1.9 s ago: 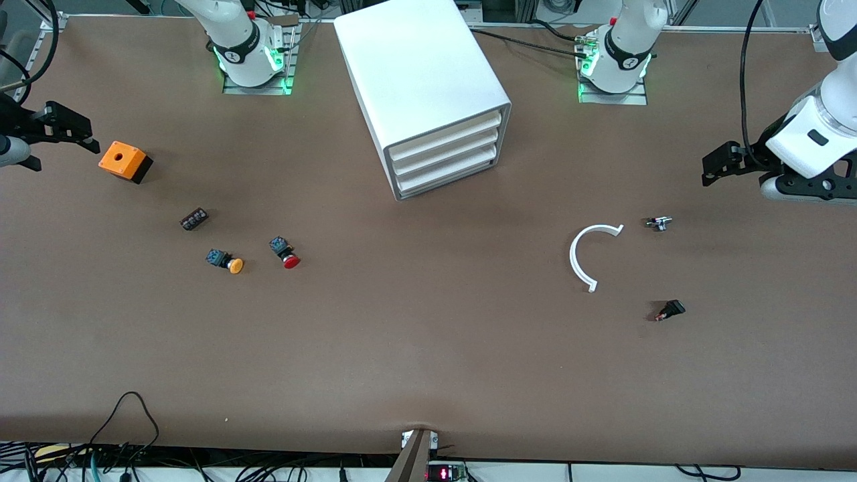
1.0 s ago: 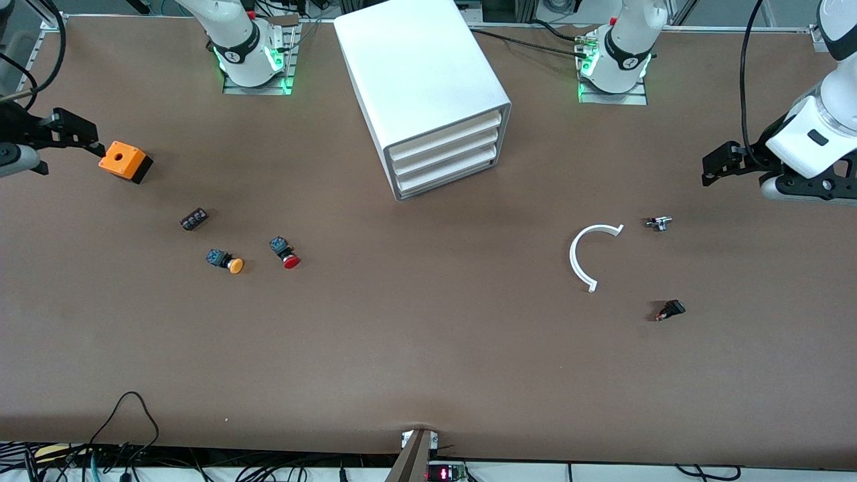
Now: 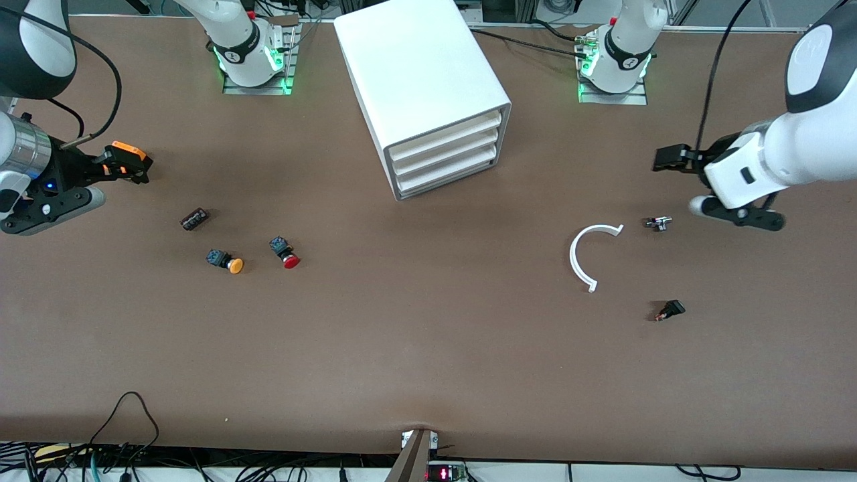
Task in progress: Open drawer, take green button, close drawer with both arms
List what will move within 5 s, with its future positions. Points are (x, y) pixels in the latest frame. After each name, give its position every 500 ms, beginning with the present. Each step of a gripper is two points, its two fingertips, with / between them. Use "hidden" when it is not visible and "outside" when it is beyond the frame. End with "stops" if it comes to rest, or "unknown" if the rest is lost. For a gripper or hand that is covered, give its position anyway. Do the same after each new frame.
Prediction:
white bottom drawer: (438, 150) (438, 150) (438, 150) (438, 150) (438, 150) (438, 150) (438, 150) (438, 150) (441, 155) (448, 170) (457, 187)
green push button: hidden hidden hidden hidden hidden hidden hidden hidden (442, 167) (448, 180) (459, 199)
robot's left gripper: (654, 166)/(699, 177) (587, 166)/(614, 185) (551, 184)/(562, 208) (512, 179)/(518, 200) (489, 170)/(491, 190) (476, 159)/(478, 177) (475, 163)/(475, 167) (475, 163)/(475, 166) (479, 174)/(479, 177) (486, 190)/(486, 193) (499, 210)/(499, 213)
robot's right gripper: (97, 198)/(144, 179) (112, 203)/(155, 180) (136, 213)/(177, 186) (169, 214)/(208, 183) (176, 218)/(213, 185) (218, 214)/(251, 175) (256, 224)/(281, 193) (264, 242)/(290, 201) (291, 243)/(312, 201) (345, 232)/(358, 189) (383, 237)/(388, 195)

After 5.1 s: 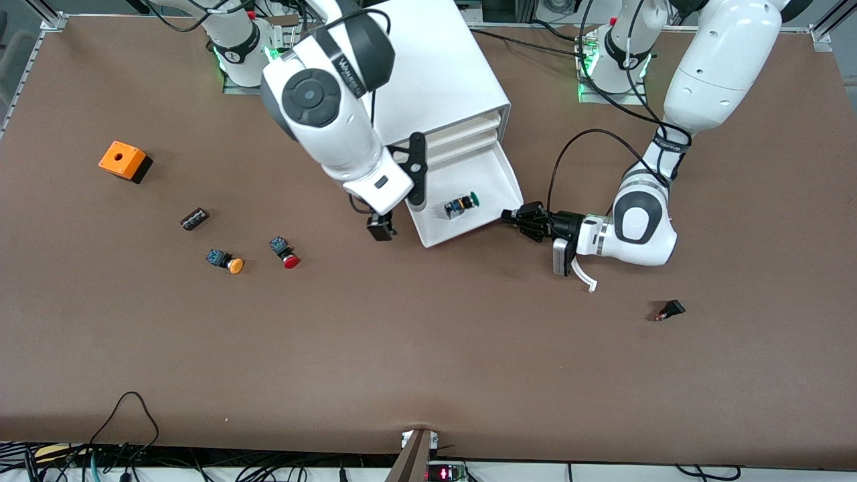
green push button: (462, 205) (466, 214) (466, 214) (466, 214) (466, 214) (466, 214) (466, 214) (466, 214) (466, 214) (452, 226) (431, 241)
robot's left gripper: (501, 215)/(502, 218) (508, 221)/(510, 232) (529, 218)/(543, 236) (558, 221)/(583, 237) (598, 228)/(635, 242) (652, 213)/(701, 228) (660, 210)/(711, 223) (664, 212)/(715, 222) (665, 208)/(716, 218) (661, 201)/(711, 210) (652, 198)/(702, 209)
robot's right gripper: (392, 232)/(394, 190) (430, 233)/(425, 194) (453, 228)/(443, 194) (456, 223)/(444, 189) (457, 223)/(445, 191) (460, 230)/(448, 198) (462, 227)/(451, 199) (464, 225)/(455, 204) (462, 224)/(456, 212) (462, 230)/(457, 219) (428, 249)/(425, 237)

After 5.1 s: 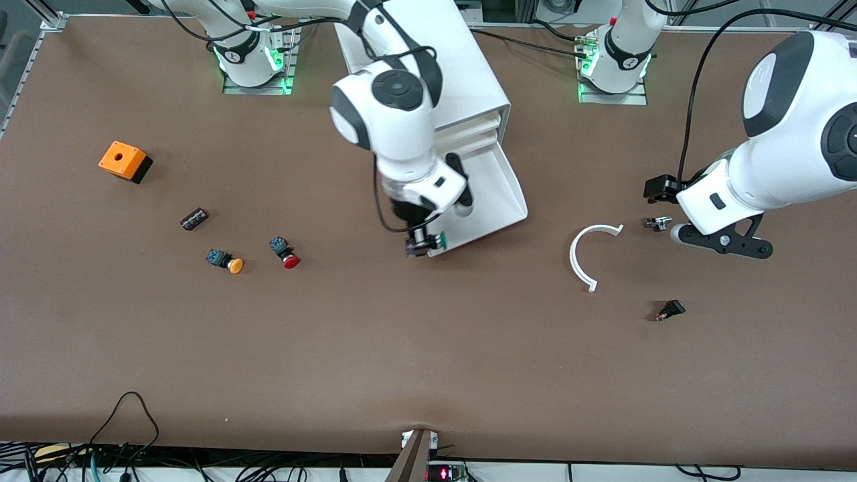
white bottom drawer: (463, 199) (463, 199) (463, 199) (463, 199) (463, 199) (463, 198) (456, 187) (448, 171) (440, 155) stops
green push button: (428, 242) (395, 266) (333, 288) (303, 296) (276, 303) (262, 305) (270, 297) stops
robot's left gripper: (651, 198)/(701, 209) (625, 194)/(675, 203) (592, 218)/(638, 226) (535, 266)/(575, 265) (490, 277)/(525, 267) (470, 250)/(503, 242) (460, 234)/(493, 225) (449, 210)/(481, 203) (441, 196)/(473, 189) (434, 184)/(466, 176) (436, 185)/(468, 176)
robot's right gripper: (420, 254)/(417, 241) (383, 271)/(388, 258) (317, 286)/(327, 276) (276, 291)/(287, 283) (267, 297)/(278, 288) (247, 303)/(257, 294) (259, 297)/(270, 287) (250, 309)/(275, 285) (232, 298)/(263, 266) (213, 269)/(247, 239) (144, 223)/(190, 195)

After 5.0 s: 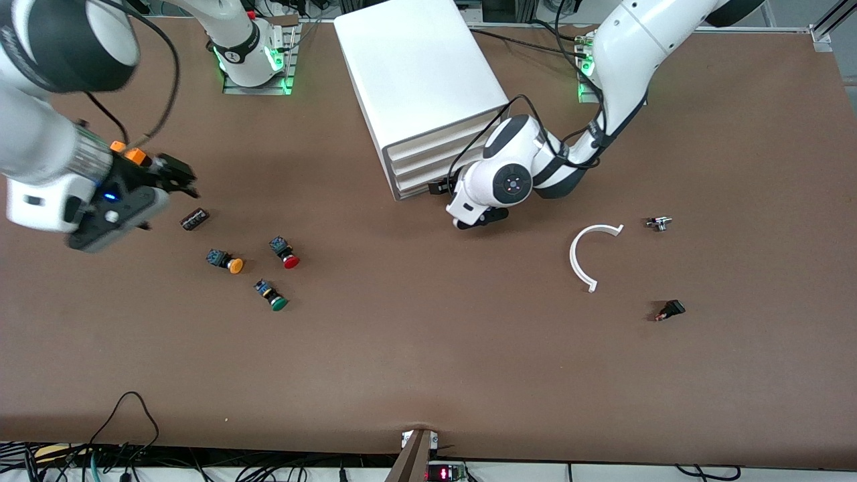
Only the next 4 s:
robot's left gripper: (436, 185)/(468, 176) (484, 204)/(521, 195) (556, 220)/(602, 216) (630, 218)/(681, 221) (689, 208)/(742, 211) (709, 171)/(764, 175) (713, 175)/(767, 178) (711, 186)/(765, 189) (710, 184)/(764, 187)
robot's right gripper: (149, 224)/(194, 196) (45, 186)/(101, 162) (21, 153)/(77, 134) (8, 116)/(67, 102) outside/(30, 69) (21, 130)/(79, 119) (29, 133)/(86, 124) (35, 131)/(92, 121) (39, 132)/(95, 118)

